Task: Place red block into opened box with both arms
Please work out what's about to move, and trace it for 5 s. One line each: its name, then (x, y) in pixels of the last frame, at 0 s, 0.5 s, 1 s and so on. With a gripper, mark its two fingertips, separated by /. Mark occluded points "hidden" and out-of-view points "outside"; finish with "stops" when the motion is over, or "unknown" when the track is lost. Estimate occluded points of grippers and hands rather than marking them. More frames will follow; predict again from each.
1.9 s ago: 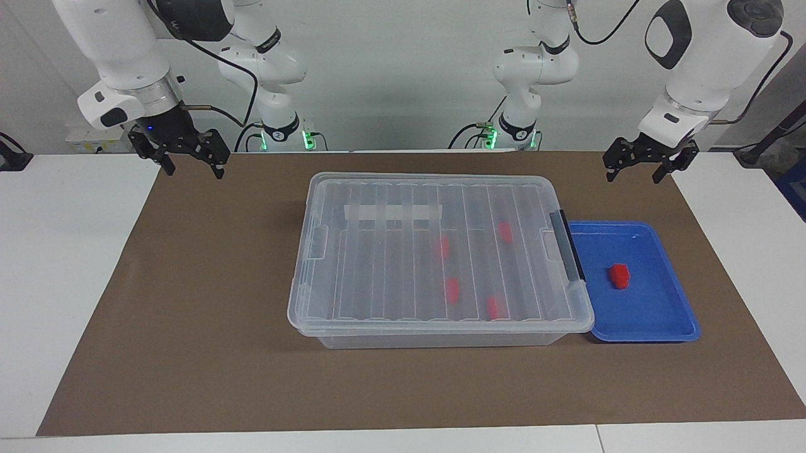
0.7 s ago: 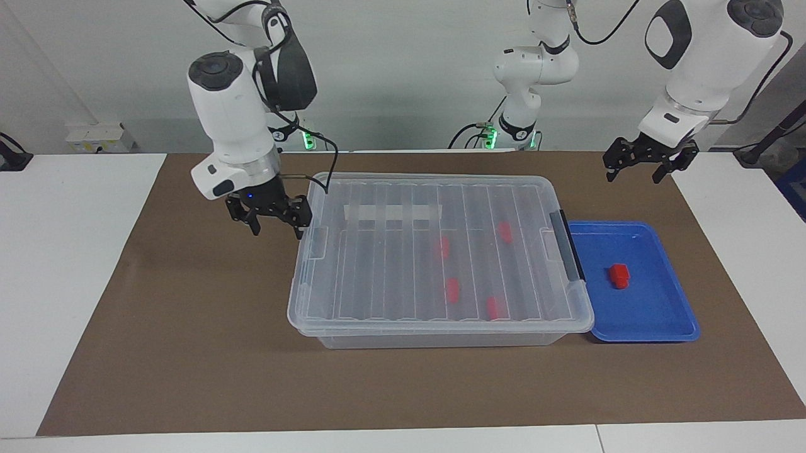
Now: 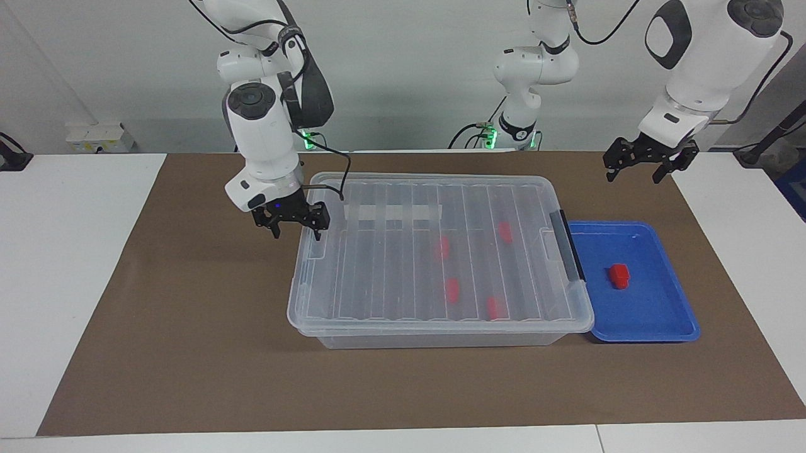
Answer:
clear plastic box lid: (436, 248) (416, 246) (363, 248) (331, 246) stops
red block: (620, 276) (620, 276) (620, 276) (620, 276) (620, 276) (620, 276) (620, 276) (625, 274) (644, 212) (586, 216) (529, 262)
robot's left gripper: (613, 178)/(656, 178) (613, 178)/(656, 178) (613, 177)/(656, 178) (625, 174)/(669, 173) (611, 253)/(650, 251) (617, 268)/(652, 264) (611, 272)/(641, 268) (618, 270)/(629, 269) (636, 205)/(648, 203) (564, 216)/(576, 211) (518, 260)/(529, 256)
robot's right gripper: (279, 235)/(317, 237) (257, 235)/(293, 235) (201, 242)/(239, 238) (167, 241)/(205, 236) (162, 242)/(203, 237) (162, 215)/(206, 216) (194, 195)/(238, 200) (184, 179)/(228, 185) (175, 178)/(218, 185) stops

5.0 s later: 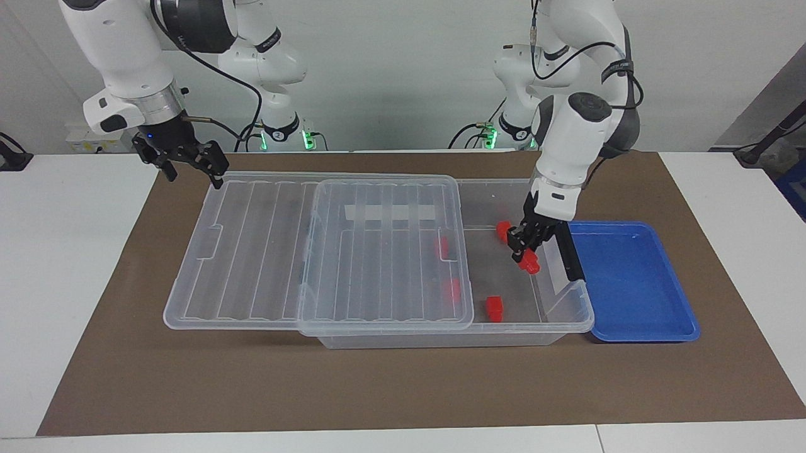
clear plastic box lid: (327, 247) (327, 247) (327, 247) (327, 247) (327, 247) (327, 247) (330, 247) (348, 247) (388, 247) (419, 247) (429, 247)
red block: (529, 262) (511, 273) (507, 278) stops
robot's left gripper: (519, 260)/(529, 255) (501, 273)/(511, 269) (498, 278)/(509, 274) (499, 278)/(510, 274) (497, 275)/(525, 265) (563, 224)/(601, 211) (623, 193)/(664, 183) (618, 194)/(659, 184) (613, 194)/(653, 185) stops
robot's right gripper: (175, 178)/(218, 185) (175, 178)/(218, 185) (174, 178)/(217, 185) (169, 176)/(211, 185) (149, 185)/(191, 193) (155, 214)/(173, 217) (180, 230)/(180, 230) (210, 233)/(211, 233) (251, 233)/(251, 233) (282, 233)/(283, 233) (293, 232)/(293, 232)

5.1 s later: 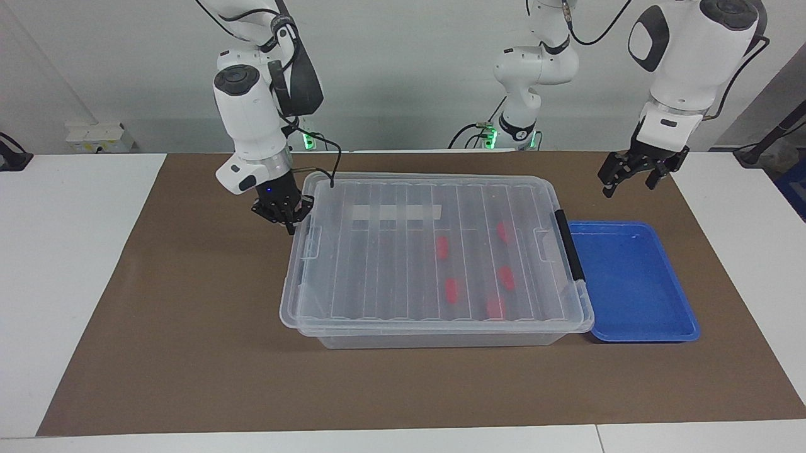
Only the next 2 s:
robot's right gripper: (293, 232)/(293, 232) (300, 235)/(300, 235) (278, 231)/(281, 231) (196, 197)/(231, 203) (168, 173)/(210, 182)

